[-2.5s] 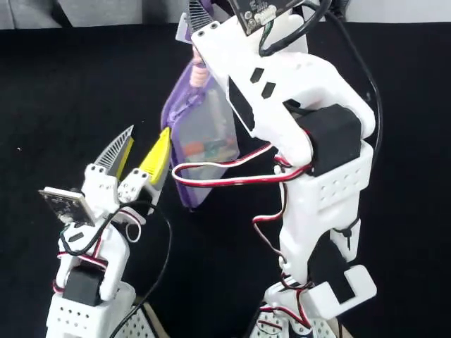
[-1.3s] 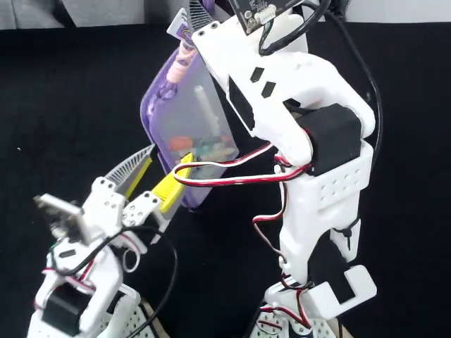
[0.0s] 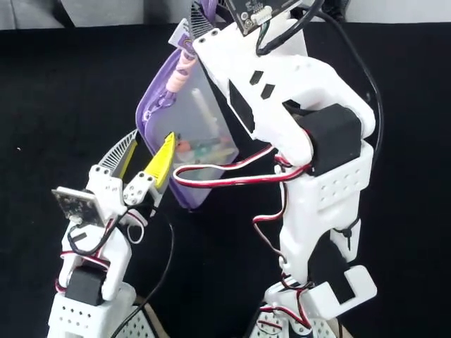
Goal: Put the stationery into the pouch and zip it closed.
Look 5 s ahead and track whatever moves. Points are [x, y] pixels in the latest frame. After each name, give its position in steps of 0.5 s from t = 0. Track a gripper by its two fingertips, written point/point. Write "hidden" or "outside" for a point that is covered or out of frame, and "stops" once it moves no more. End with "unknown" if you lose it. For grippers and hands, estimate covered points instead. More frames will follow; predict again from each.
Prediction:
clear pouch with purple zipper: [188, 127] [185, 127] [169, 127] [164, 142] [163, 158] [160, 161] [145, 162] [145, 157] [143, 151] [131, 142] [130, 144]
left gripper: [137, 130]/[173, 132] [142, 126]/[176, 121] [141, 127]/[159, 123] [147, 132]/[160, 132] [152, 136]/[165, 139] [148, 132]/[160, 136] [128, 134]/[141, 136] [127, 129]/[141, 130] [122, 123]/[135, 124] [107, 114]/[120, 114] [105, 114]/[118, 113]
right gripper: [195, 0]/[204, 0] [195, 1]/[204, 0] [206, 0]/[215, 0] outside outside [271, 0]/[278, 0] outside outside [244, 27]/[276, 4] [177, 74]/[211, 44] [138, 95]/[165, 70]

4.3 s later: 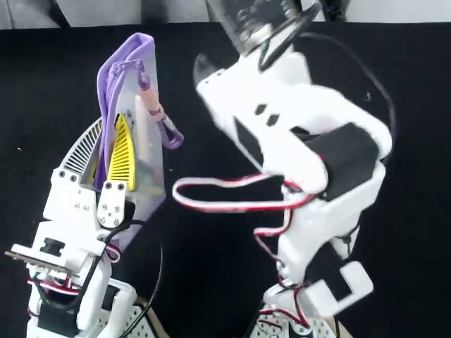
clear pouch with purple zipper: [131, 139] [131, 145] [128, 142] [134, 142] [137, 143] [127, 138] [117, 133] [116, 132] [109, 128] [107, 127] [90, 132]
left gripper: [107, 114]/[121, 114] [106, 114]/[119, 113] [104, 113]/[117, 113] [112, 114]/[125, 115] [121, 116]/[134, 119] [107, 119]/[121, 120] [93, 123]/[109, 122] [90, 124]/[106, 122] [75, 139]/[97, 135] [71, 142]/[95, 139] [46, 156]/[75, 150]
right gripper: [199, 54]/[236, 25] [142, 104]/[173, 74] [133, 82]/[154, 65] [174, 61]/[188, 53] [205, 46]/[217, 39] [241, 43]/[258, 32] [278, 39]/[298, 26] [252, 43]/[273, 27] [208, 62]/[230, 41] [173, 74]/[205, 40] [164, 90]/[206, 36]

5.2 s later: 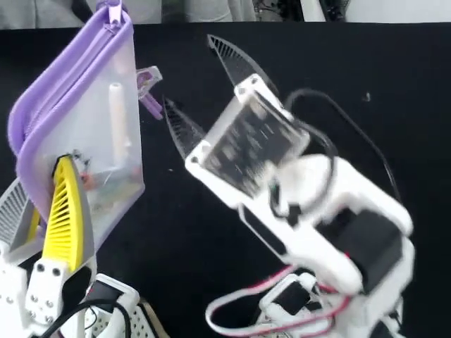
clear pouch with purple zipper: [82, 135] [100, 139] [95, 138] [89, 136] [86, 136] [91, 138] [97, 141] [98, 144] [98, 148] [98, 150] [93, 148]
left gripper: [34, 163]/[65, 156] [54, 176]/[83, 174] [50, 178]/[79, 176] [46, 179]/[75, 178] [43, 180]/[73, 180] [47, 179]/[76, 180] [51, 179]/[80, 180] [49, 182]/[78, 182] [46, 184]/[76, 184] [43, 187]/[74, 186] [39, 188]/[70, 187]
right gripper: [163, 96]/[208, 35] [159, 106]/[206, 51] [151, 105]/[192, 56] [143, 105]/[178, 61] [137, 104]/[166, 67] [144, 103]/[163, 79] [150, 102]/[161, 92] [167, 82]/[192, 63] [185, 62]/[224, 35] [193, 54]/[244, 18] [166, 92]/[217, 48]

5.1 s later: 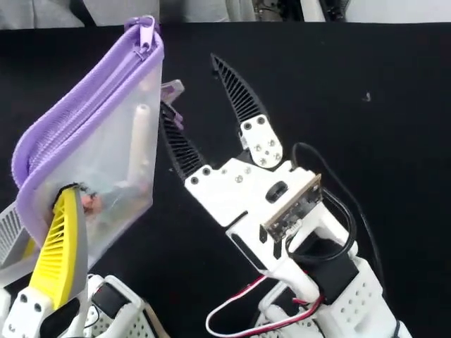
clear pouch with purple zipper: [92, 148] [85, 139] [91, 144] [96, 148] [99, 150] [97, 148] [97, 148] [97, 148] [99, 150] [112, 154] [137, 162]
left gripper: [39, 189]/[70, 187] [35, 186]/[66, 185] [38, 186]/[69, 185] [42, 186]/[73, 186] [44, 187]/[75, 186] [44, 187]/[75, 186] [44, 187]/[75, 186] [44, 187]/[75, 186] [44, 187]/[75, 186] [56, 182]/[87, 182] [88, 173]/[115, 175]
right gripper: [160, 100]/[212, 54] [140, 120]/[187, 67] [153, 129]/[198, 80] [166, 138]/[209, 94] [174, 145]/[203, 115] [175, 146]/[191, 128] [171, 146]/[198, 114] [170, 145]/[192, 117] [173, 139]/[189, 124] [216, 104]/[227, 97] [276, 65]/[286, 60]

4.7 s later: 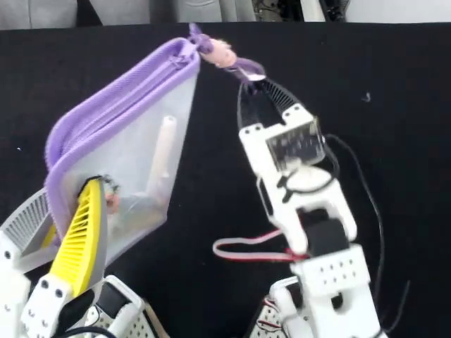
clear pouch with purple zipper: [120, 156] [147, 164] [165, 165] [172, 152] [168, 144] [183, 143] [204, 162] [210, 167] stops
left gripper: [65, 180]/[94, 179] [103, 168]/[127, 171] [135, 153]/[152, 159] [160, 137]/[172, 142] [158, 128]/[173, 135] [142, 135]/[175, 144] [129, 138]/[170, 148] [95, 142]/[109, 144] [78, 183]/[85, 184] [81, 205]/[87, 206] [107, 184]/[112, 186]
right gripper: [243, 81]/[252, 77] [291, 57]/[300, 53] [296, 53]/[305, 50] [263, 83]/[271, 80] [245, 101]/[253, 98] [239, 125]/[247, 122] [242, 108]/[264, 99] [268, 82]/[324, 60] [288, 138]/[319, 127] [290, 187]/[297, 184] [272, 193]/[279, 190]

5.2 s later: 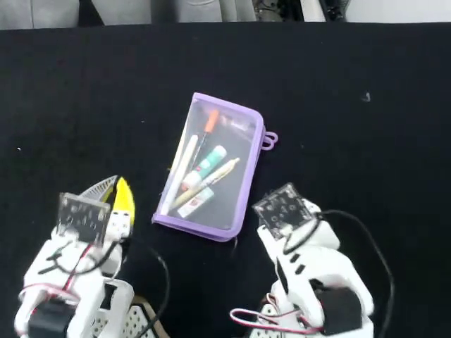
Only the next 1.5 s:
left gripper: [117, 176]/[122, 177] [105, 188]/[110, 189] [94, 200]/[99, 200] [82, 211]/[87, 211]
right gripper: [265, 195]/[271, 192] [279, 200]/[285, 198] [293, 206]/[299, 205] [307, 211]/[314, 211]

